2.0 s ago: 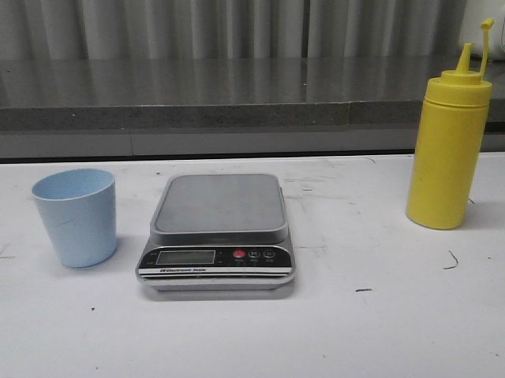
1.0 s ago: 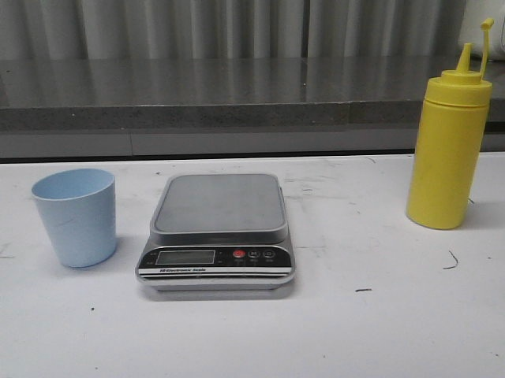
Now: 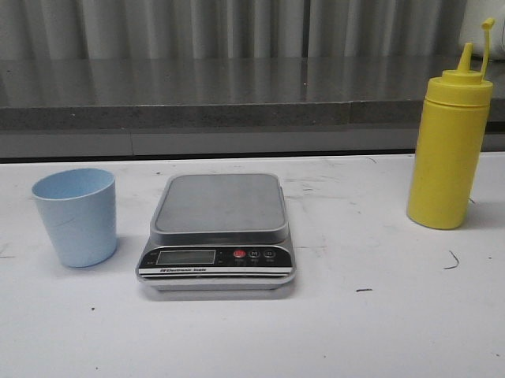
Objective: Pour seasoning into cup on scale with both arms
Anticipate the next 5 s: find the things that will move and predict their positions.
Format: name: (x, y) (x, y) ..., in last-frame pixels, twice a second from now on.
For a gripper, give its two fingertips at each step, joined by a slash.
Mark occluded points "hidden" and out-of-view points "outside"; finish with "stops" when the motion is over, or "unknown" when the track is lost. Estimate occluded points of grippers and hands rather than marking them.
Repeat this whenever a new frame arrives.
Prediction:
light blue plastic cup: (77, 217) (77, 217) (77, 217) (77, 217) (77, 217) (76, 217) (75, 213) (109, 159) (178, 122) (225, 158) (225, 163)
robot's left gripper: outside outside outside outside outside/(44, 153) (27, 200)/(68, 203) (47, 203)/(52, 204) (79, 122)/(80, 121) (167, 108)/(169, 108) (206, 148)/(207, 148) (197, 147)/(216, 148)

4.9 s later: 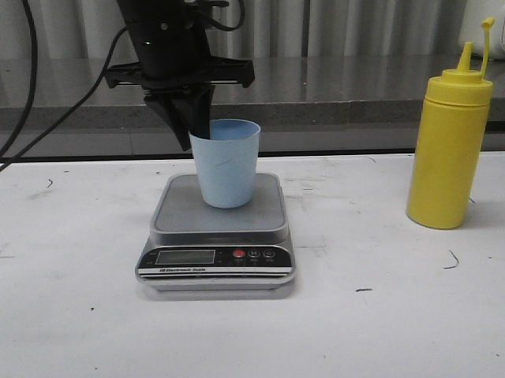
robot's left gripper: (203, 148)/(210, 148) (170, 86)/(206, 88) outside outside outside stops
robot's right gripper: outside outside outside outside outside outside outside outside (451, 165)/outside (412, 140)/(464, 138) (404, 148)/(446, 149)

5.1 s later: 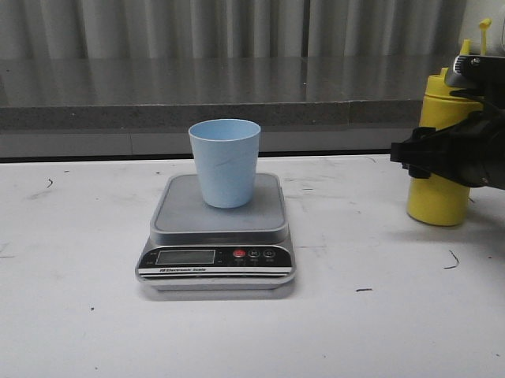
yellow squeeze bottle: (449, 140) (421, 95) (338, 61) (325, 57) (318, 37) (318, 29) (318, 27) (365, 35) (421, 57) (429, 96) (435, 125)
robot's right gripper: (404, 148)/(446, 149) (379, 118)/(415, 94) (319, 89)/(334, 49) (319, 86)/(316, 46) (324, 55)/(307, 15) (326, 42)/(306, 2) (325, 42)/(306, 2) (342, 62)/(353, 22) (425, 66)/(464, 49) (407, 129)/(447, 120) (386, 148)/(422, 139)

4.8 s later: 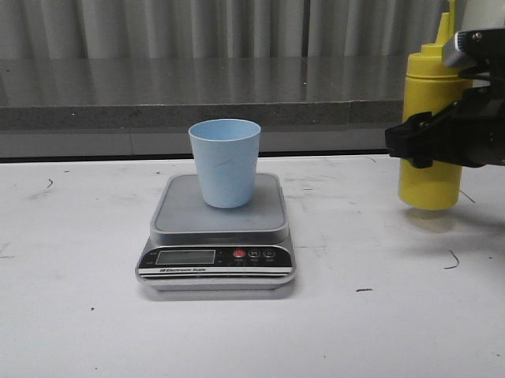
yellow squeeze bottle: (435, 122) (437, 131) (439, 140) (443, 145) stops
robot's right gripper: (389, 134)/(427, 126) (386, 153)/(422, 144) (387, 152)/(427, 143) (403, 158)/(450, 153) (468, 196)/outside outside outside stops

